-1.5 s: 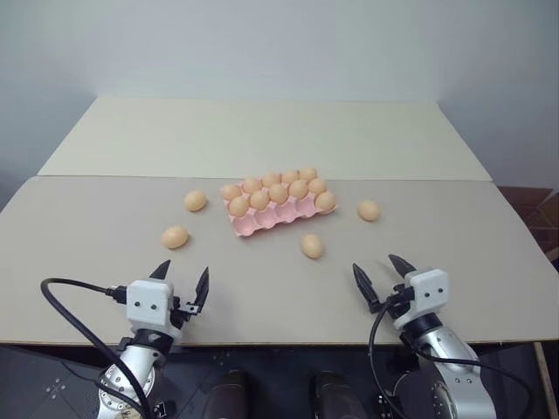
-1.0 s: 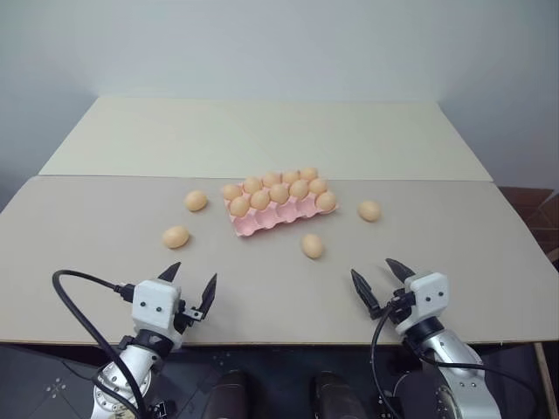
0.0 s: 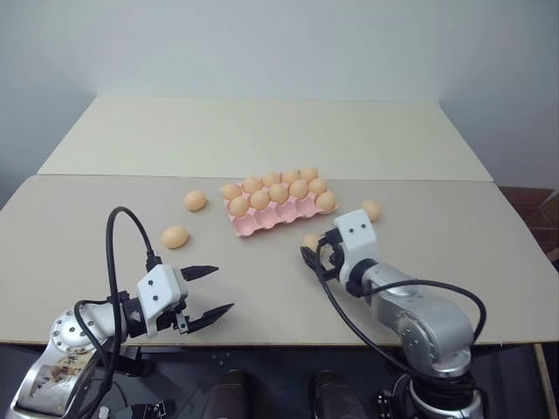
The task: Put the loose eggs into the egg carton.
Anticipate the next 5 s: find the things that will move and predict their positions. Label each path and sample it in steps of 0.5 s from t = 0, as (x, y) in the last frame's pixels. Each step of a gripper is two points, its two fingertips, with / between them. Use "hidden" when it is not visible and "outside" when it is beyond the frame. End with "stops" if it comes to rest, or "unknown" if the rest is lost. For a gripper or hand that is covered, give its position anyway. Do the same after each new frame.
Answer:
brown egg: (312, 246) (310, 240) (309, 233) (304, 209) (304, 206) stops
left gripper: (219, 268)/(235, 304) (218, 264)/(235, 299) (216, 261)/(235, 294) (217, 251)/(240, 282) (221, 249)/(245, 279) (224, 245)/(249, 276) (230, 244)/(255, 275) (245, 237)/(267, 271) (269, 236)/(289, 272) (270, 235)/(291, 270) (253, 240)/(275, 271)
right gripper: (300, 246)/(328, 233) (299, 240)/(324, 229) (298, 234)/(319, 225) (294, 212)/(315, 203) (293, 207)/(314, 199) (286, 203)/(318, 194) (320, 196)/(357, 186) (340, 208)/(375, 196) (346, 207)/(379, 198) (352, 213)/(379, 201) (351, 208)/(375, 197)

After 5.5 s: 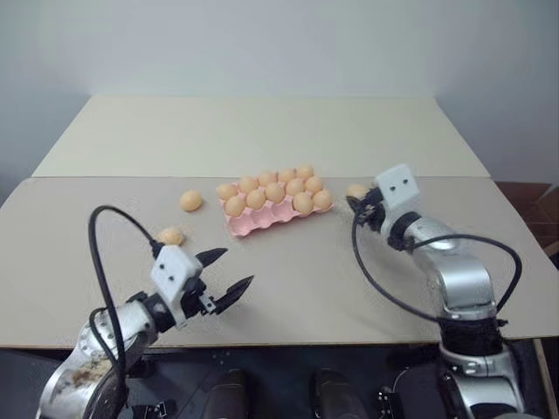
brown egg: (356, 194) (300, 201) (283, 207) (285, 209) (286, 209) (286, 209) (286, 209) (286, 209) (286, 209) (286, 209) (292, 209)
brown egg: (174, 237) (174, 237) (174, 237) (174, 237) (174, 237) (174, 237) (174, 237) (174, 237) (175, 237) (178, 237) (231, 212)
left gripper: (229, 249)/(254, 276) (210, 245)/(240, 268) (208, 243)/(238, 265) (207, 244)/(237, 265) (181, 252)/(216, 264) (164, 249)/(203, 258) (160, 239)/(196, 249) (155, 228)/(189, 240) (161, 228)/(190, 238) (168, 232)/(190, 238) (223, 207)/(247, 215)
right gripper: (346, 196)/(369, 189) (291, 204)/(311, 195) (271, 208)/(293, 200) (266, 199)/(298, 185) (303, 239)/(334, 218) (311, 285)/(333, 252) (303, 289)/(322, 251) (295, 293)/(311, 249) (292, 291)/(307, 247) (292, 291)/(306, 246) (299, 277)/(317, 236)

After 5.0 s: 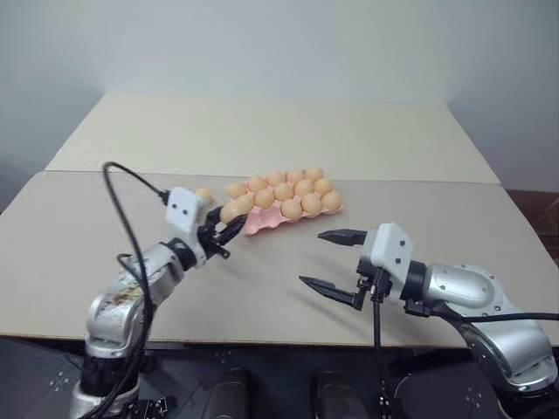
brown egg: (231, 212) (261, 206) (270, 208) (269, 214) stops
brown egg: (200, 197) (200, 197) (200, 197) (200, 197) (197, 198) (200, 197) (200, 197) (199, 197) (198, 197) (206, 199) (223, 205)
left gripper: (223, 207)/(247, 215) (251, 202)/(273, 207) (259, 204)/(280, 209) (247, 198)/(281, 209) (216, 193)/(249, 207) (178, 244)/(217, 253) (147, 215)/(189, 217) (170, 192)/(203, 200) (187, 189)/(215, 196) (198, 192)/(220, 196) (214, 198)/(236, 201)
right gripper: (299, 277)/(317, 236) (300, 272)/(321, 233) (300, 271)/(321, 232) (301, 272)/(322, 233) (300, 275)/(321, 237) (298, 272)/(322, 237) (278, 246)/(309, 217) (262, 240)/(293, 210) (259, 243)/(289, 210) (261, 244)/(291, 211) (271, 250)/(299, 216)

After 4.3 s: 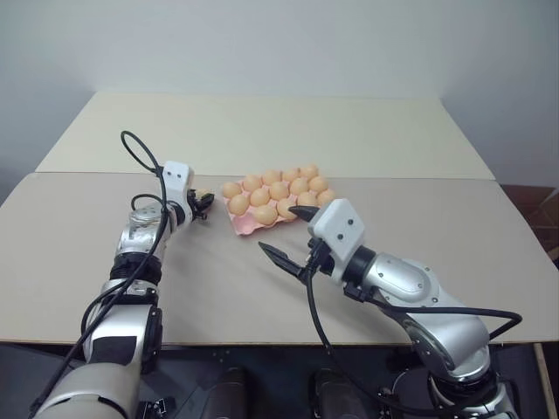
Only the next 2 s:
brown egg: (199, 197) (216, 203) (233, 208) (247, 214) (246, 218)
left gripper: (191, 190)/(214, 195) (207, 196)/(230, 199) (223, 201)/(246, 203) (236, 207)/(259, 209) (229, 203)/(260, 206)
right gripper: (258, 242)/(287, 209) (267, 248)/(296, 214) (276, 254)/(304, 219) (284, 258)/(311, 223) (284, 258)/(312, 223)

